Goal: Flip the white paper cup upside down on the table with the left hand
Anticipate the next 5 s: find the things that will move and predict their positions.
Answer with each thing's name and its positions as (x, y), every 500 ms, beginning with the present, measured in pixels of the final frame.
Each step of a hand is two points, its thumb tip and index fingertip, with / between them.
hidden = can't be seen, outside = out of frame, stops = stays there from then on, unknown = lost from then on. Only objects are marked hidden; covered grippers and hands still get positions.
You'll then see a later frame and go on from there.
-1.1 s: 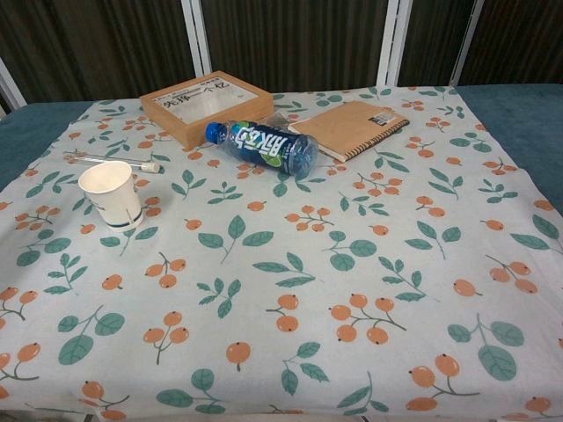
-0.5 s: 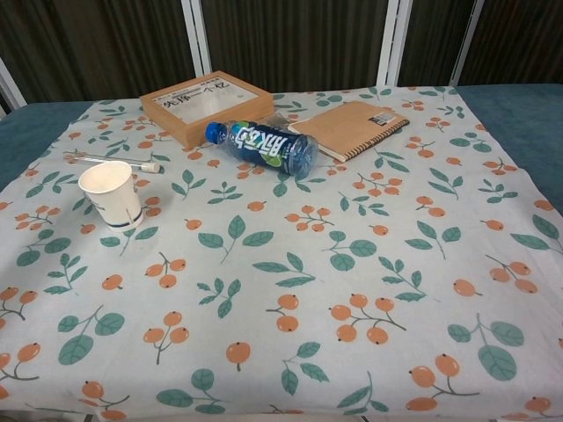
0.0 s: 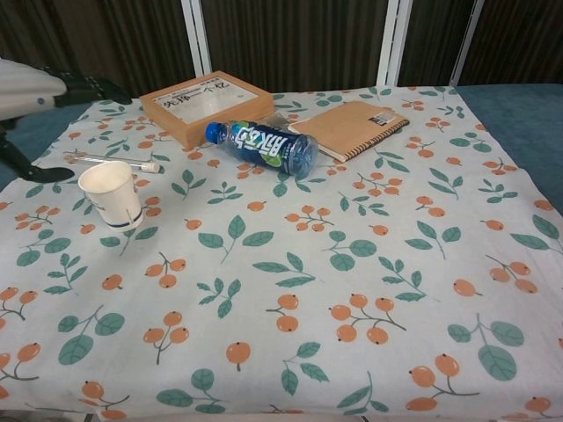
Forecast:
white paper cup: (113, 194) (113, 194) (114, 195) (121, 197) (141, 190) (161, 186) (145, 210) (144, 207) (146, 205) (154, 200) (160, 196)
left robot hand: (73, 173)/(131, 102) (102, 207)/(162, 152) (102, 209)/(159, 166) (112, 200)/(148, 178) (134, 190)/(159, 170) (149, 188)/(168, 161) (138, 215)/(162, 160) (131, 209)/(162, 149) (128, 201)/(186, 146) (145, 217)/(205, 172) (154, 224)/(203, 186)

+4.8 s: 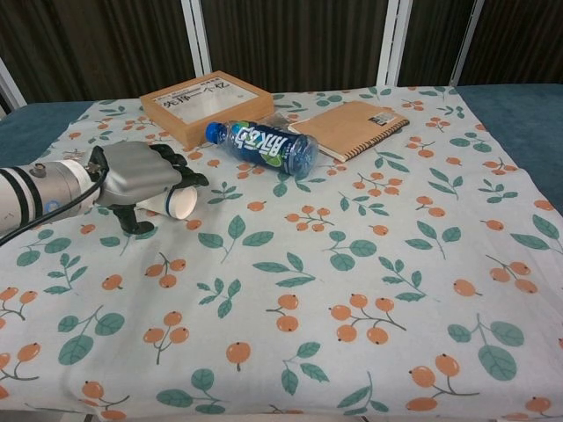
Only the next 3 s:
white paper cup: (162, 195) (157, 197) (162, 191) (165, 173) (150, 192) (140, 207) (136, 214)
left robot hand: (153, 227)/(208, 183) (155, 219)/(196, 192) (161, 209)/(195, 185) (169, 188)/(197, 157) (151, 198)/(173, 158) (128, 185)/(143, 128) (109, 157)/(119, 82)

